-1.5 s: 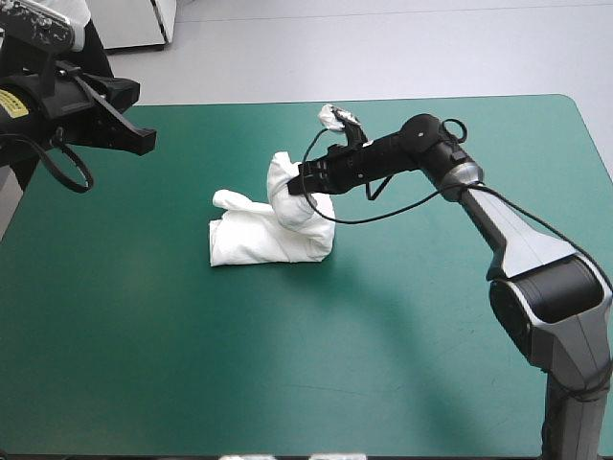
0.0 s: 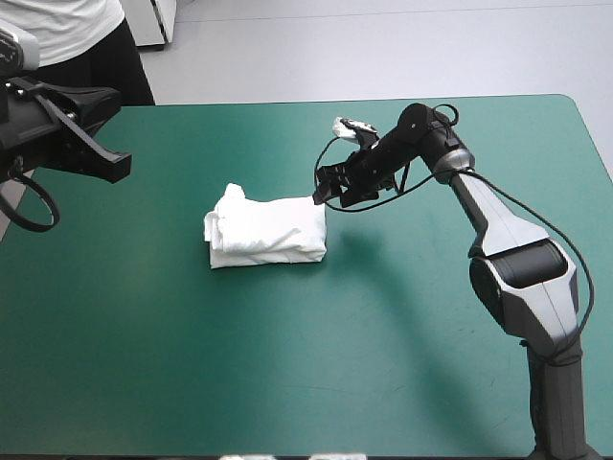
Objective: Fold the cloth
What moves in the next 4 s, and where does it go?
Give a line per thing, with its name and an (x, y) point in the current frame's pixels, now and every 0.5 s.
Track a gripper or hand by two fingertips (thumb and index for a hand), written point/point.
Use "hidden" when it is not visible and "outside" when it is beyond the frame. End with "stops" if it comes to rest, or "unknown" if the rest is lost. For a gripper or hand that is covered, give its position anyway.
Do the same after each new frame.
white cloth: (265, 230) (265, 230) (272, 228) (307, 214) (379, 204) (453, 209) (505, 230) (523, 240) (533, 249)
left gripper: (128, 167)/(119, 100) (128, 166)/(119, 99) (128, 165)/(118, 97) (128, 163)/(116, 96) (129, 161)/(117, 94) (134, 156)/(122, 92) stops
right gripper: (316, 202)/(344, 205) (306, 218)/(328, 223) (311, 226)/(320, 226) (347, 211)/(354, 213) (420, 205)/(426, 206) (495, 210)/(501, 211) (549, 237)/(555, 239) (569, 248)/(575, 250) (562, 219)/(600, 236)
hand on the left: outside outside outside (143, 56)/(146, 64) (167, 63)/(161, 72) (142, 16)/(139, 20) (200, 64)/(195, 74) (211, 45)/(204, 55) (318, 30)/(312, 41)
hand on the right: outside (117, 15)/(123, 24) (120, 39)/(124, 47) (107, 16)/(113, 23) outside (262, 28)/(264, 34) outside (374, 37)/(379, 50) (422, 8)/(421, 16)

